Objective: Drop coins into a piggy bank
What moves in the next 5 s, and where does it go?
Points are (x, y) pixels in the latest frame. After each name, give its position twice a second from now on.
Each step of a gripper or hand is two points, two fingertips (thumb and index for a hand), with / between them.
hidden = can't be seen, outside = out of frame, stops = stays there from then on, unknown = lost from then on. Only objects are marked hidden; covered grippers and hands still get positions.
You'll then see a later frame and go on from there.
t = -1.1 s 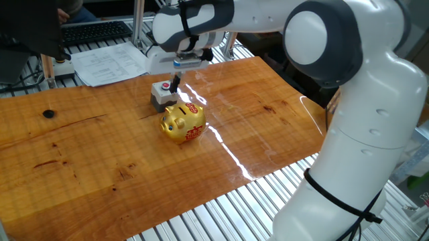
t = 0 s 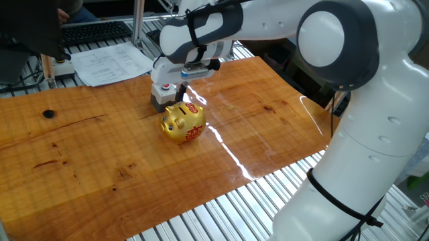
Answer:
gripper: (179, 101)/(179, 101) (180, 102)/(180, 102) (179, 104)/(179, 104) (179, 104)/(179, 104) (181, 106)/(181, 106) (181, 106)/(181, 106) (181, 106)/(181, 106) (181, 106)/(181, 106) (191, 102)/(169, 107) (190, 94)/(168, 98) (185, 81)/(170, 84)

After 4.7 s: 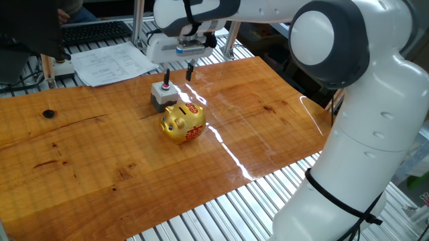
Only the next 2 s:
human hand: (69, 17)/(66, 21) (69, 17)/(66, 21) (70, 17)/(66, 21) (72, 15)/(68, 20) (104, 17)/(103, 25)
gripper: (189, 89)/(168, 93) (184, 78)/(170, 81) (183, 68)/(170, 70) stops

